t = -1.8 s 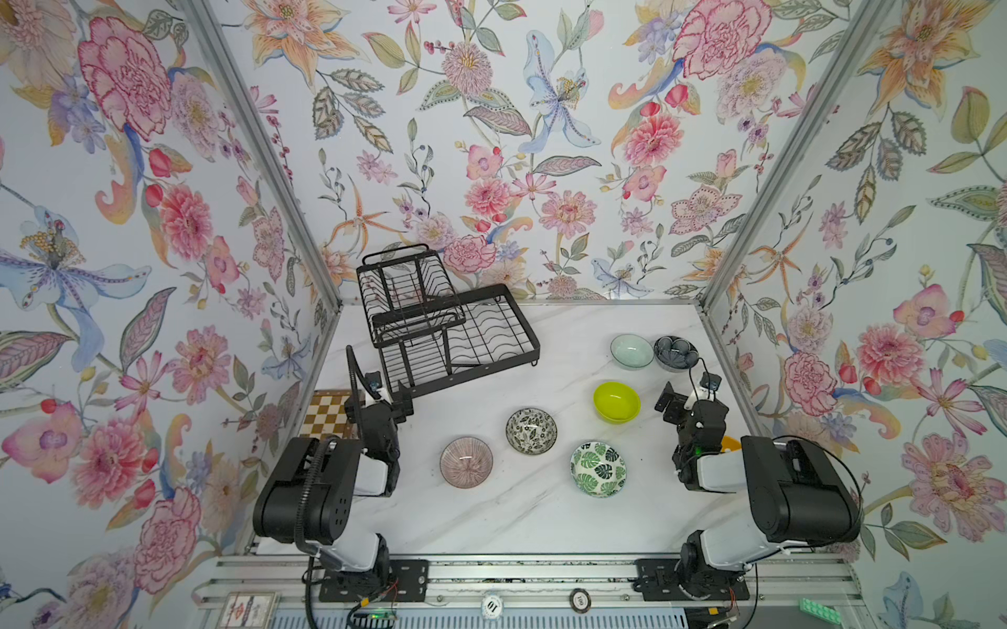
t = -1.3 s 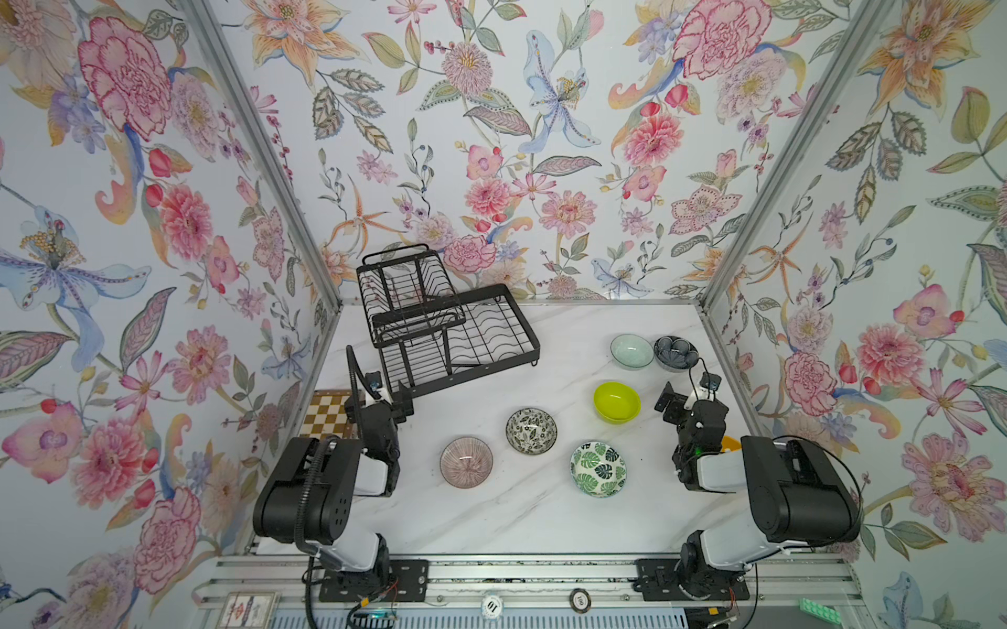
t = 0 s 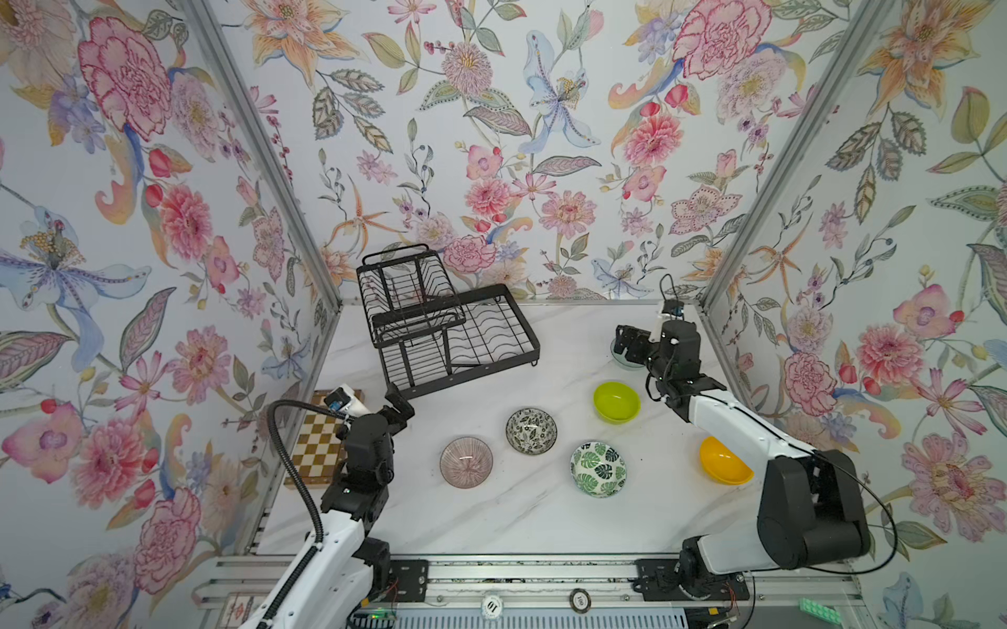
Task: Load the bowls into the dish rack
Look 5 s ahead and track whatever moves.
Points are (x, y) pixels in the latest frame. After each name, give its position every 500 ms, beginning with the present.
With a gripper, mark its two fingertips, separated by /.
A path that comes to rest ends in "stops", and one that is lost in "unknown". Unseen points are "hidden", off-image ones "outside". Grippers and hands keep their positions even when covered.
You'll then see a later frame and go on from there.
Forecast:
black wire dish rack: (445, 329) (445, 329) (445, 329) (445, 329) (450, 332) (474, 333) (501, 327) stops
robot's left gripper: (360, 409)/(396, 386) (412, 413)/(446, 399) (419, 414)/(454, 402) (418, 416)/(452, 404) (417, 419)/(452, 407) (432, 420)/(468, 411) (436, 418)/(472, 408) (426, 419)/(465, 408) (423, 425)/(462, 414) (414, 441)/(455, 429) (427, 456)/(460, 448)
robot's right gripper: (617, 328)/(651, 337) (541, 325)/(564, 324) (525, 330)/(538, 329) (529, 334)/(530, 334) (534, 346)/(535, 346) (566, 359)/(567, 359) (586, 359)/(587, 359) (585, 355)/(588, 355) (573, 348)/(606, 345) (582, 357)/(622, 357) (542, 392)/(580, 383)

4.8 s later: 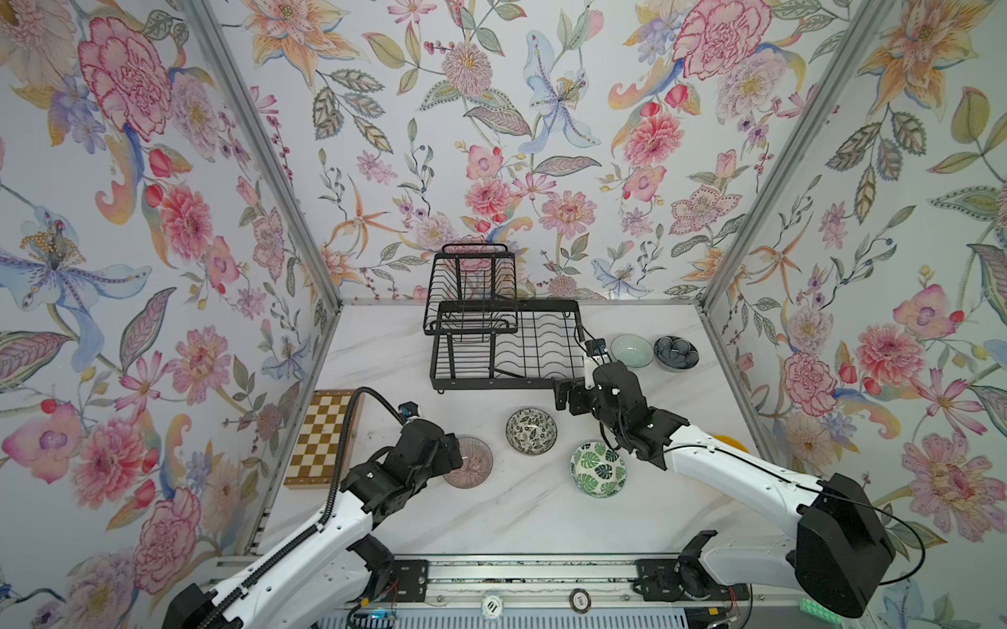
pink striped bowl: (466, 461) (466, 461) (469, 460) (467, 454) (480, 416) (532, 377) (577, 344) (587, 332) stops
robot's left gripper: (420, 454)/(458, 444) (434, 462)/(459, 456) (448, 463)/(453, 462) (446, 456)/(449, 456) (456, 415)/(460, 414) (509, 369)/(513, 369) (553, 331)/(557, 332) (561, 319)/(564, 321) (565, 322)/(568, 323) stops
robot's right gripper: (553, 379)/(591, 373) (538, 401)/(576, 393) (545, 398)/(585, 392) (559, 389)/(600, 389) (574, 377)/(616, 385) (628, 366)/(660, 391) (657, 341)/(672, 376) (641, 312)/(641, 350) (628, 306)/(618, 339) (611, 306)/(598, 332) (605, 307)/(597, 317)

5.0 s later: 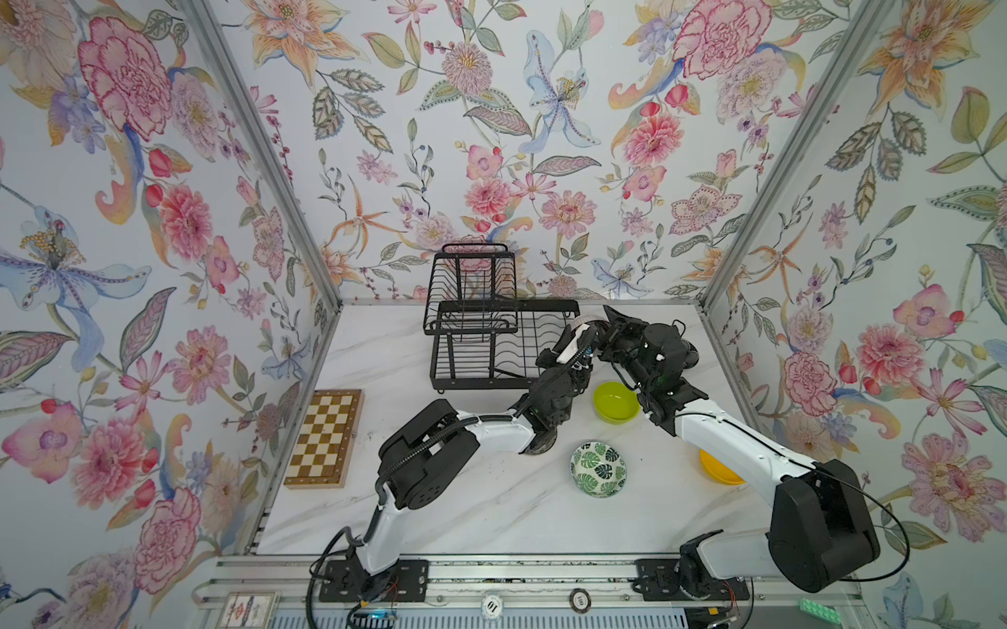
pink striped bowl: (593, 338) (586, 329) (586, 315) (599, 296) (581, 300) (560, 296) (540, 292) (529, 293) (517, 298) (510, 306) (510, 309)
robot's left gripper: (570, 326)/(573, 328) (567, 329)/(570, 330) (557, 313)/(589, 323) (540, 300)/(587, 320) (467, 308)/(509, 314) (467, 376)/(501, 375) (469, 367)/(503, 372) (469, 372)/(504, 378) stops
robot's right gripper: (606, 306)/(598, 318) (598, 315)/(597, 316) (601, 303)/(600, 305) (616, 281)/(616, 283) (589, 292)/(588, 293) (567, 289)/(567, 290) (547, 284)/(547, 285) (527, 288)/(527, 289) (523, 291)/(522, 292) stops

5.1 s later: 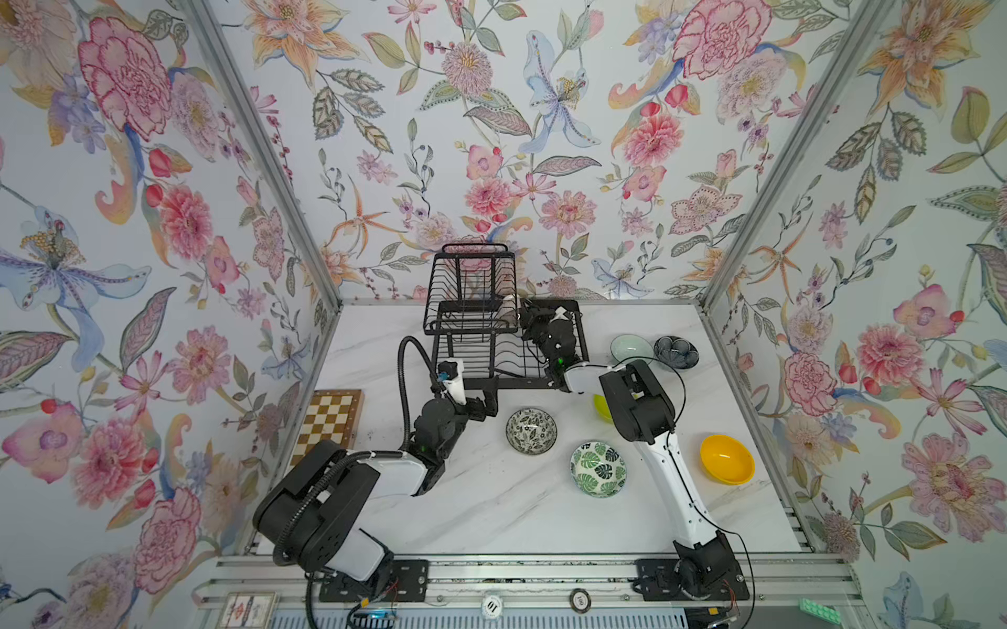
pink striped bowl: (510, 310) (508, 311) (508, 310) (515, 311) (521, 313) (530, 318) (526, 319) (519, 319) stops
robot's right gripper: (521, 299)/(520, 300) (520, 295)/(519, 296) (519, 298)/(518, 299) (526, 302)/(525, 303) (529, 302)/(529, 303) (540, 308)/(539, 309) (535, 310)/(534, 311) (532, 306)/(531, 307) stops

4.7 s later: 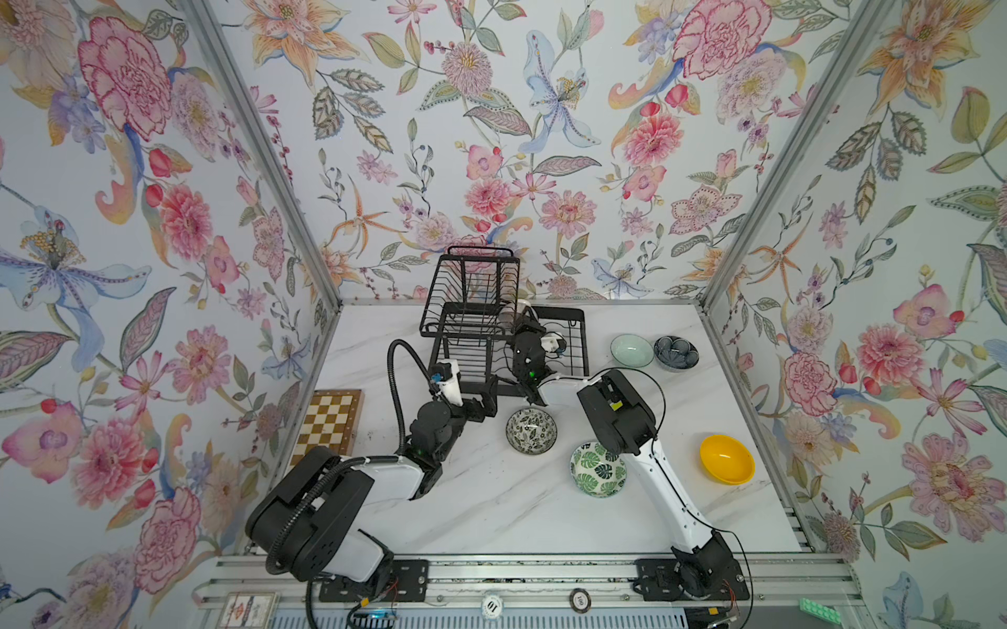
robot's left gripper: (461, 374)/(496, 378) (460, 374)/(496, 378) (460, 375)/(496, 377) (460, 375)/(496, 378) (460, 375)/(496, 378) (460, 375)/(496, 378) (460, 375)/(495, 377) (460, 375)/(495, 377) (460, 376)/(495, 378) (465, 379)/(498, 380) (484, 387)/(517, 393)
robot's right gripper: (526, 308)/(525, 309) (526, 308)/(525, 309) (523, 309)/(521, 311) (522, 310)/(520, 312) (523, 309)/(520, 313) (528, 313)/(525, 318) (536, 314)/(532, 321) (548, 301)/(545, 310) (578, 276)/(585, 306) (562, 319)/(589, 332) (575, 352)/(595, 355)

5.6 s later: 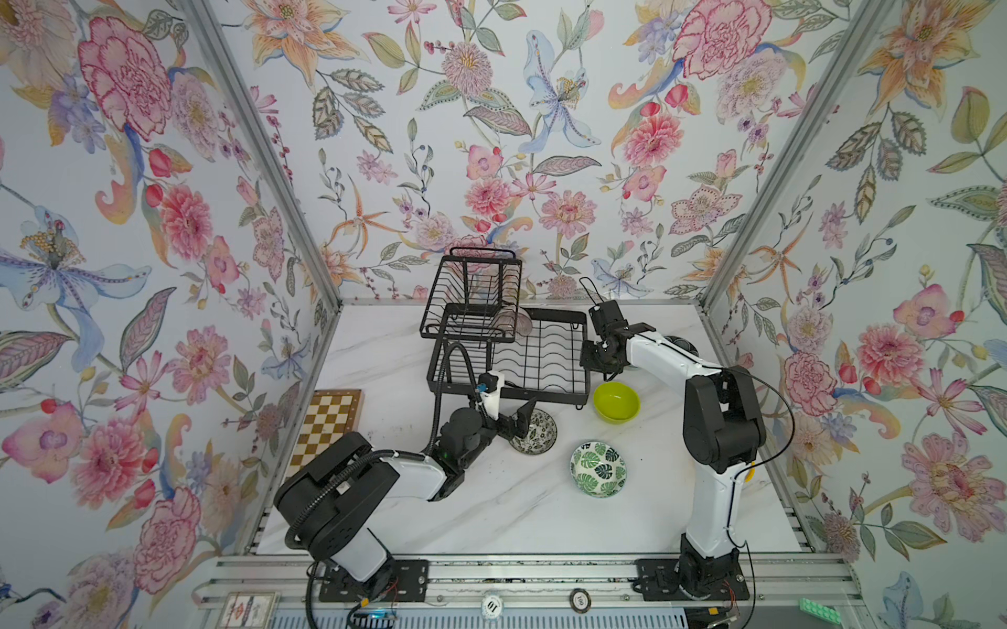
black and white patterned bowl: (530, 431) (530, 431) (530, 431) (530, 431) (530, 431) (530, 431) (529, 431) (531, 424) (557, 388) (582, 353) (598, 332)
robot's left gripper: (501, 386)/(536, 401) (501, 386)/(535, 401) (499, 385)/(534, 400) (489, 384)/(526, 391) (486, 410)/(521, 411) (473, 433)/(505, 427) (472, 429)/(504, 421) (472, 427)/(504, 416) (499, 394)/(532, 386) (556, 331)/(589, 328) (571, 331)/(584, 330)
robot's right gripper: (586, 363)/(594, 365) (587, 356)/(588, 356) (587, 353)/(596, 352) (570, 330)/(608, 332) (553, 390)/(582, 391) (534, 426)/(557, 425) (541, 437)/(558, 434) (544, 428)/(546, 428) (574, 389)/(576, 389) (612, 335)/(614, 336) (620, 333)/(622, 333)

